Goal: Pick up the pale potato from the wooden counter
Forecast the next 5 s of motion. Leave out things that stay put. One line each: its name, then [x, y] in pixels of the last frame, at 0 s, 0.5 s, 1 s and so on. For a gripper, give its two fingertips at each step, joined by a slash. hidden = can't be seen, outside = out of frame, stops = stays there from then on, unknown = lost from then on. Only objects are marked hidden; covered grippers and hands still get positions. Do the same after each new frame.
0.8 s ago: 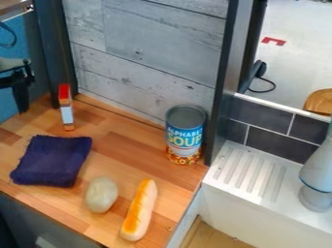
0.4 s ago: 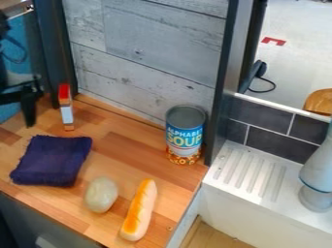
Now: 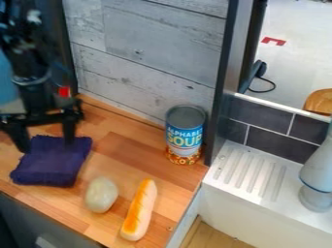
pale potato: [101, 195] [101, 195] [101, 195] [103, 197] [103, 191] [77, 141] [72, 109] [78, 110] [78, 111] [73, 109] [104, 119]
black robot gripper: [26, 153]/[69, 144] [65, 172]/[105, 171] [78, 189]/[117, 188] [85, 204]/[122, 202] [86, 199]/[122, 197] [61, 151]/[96, 146] [56, 120]/[89, 112] [64, 121]/[95, 114] [63, 122]/[95, 115] [58, 121]/[90, 113] [90, 130]/[119, 123]

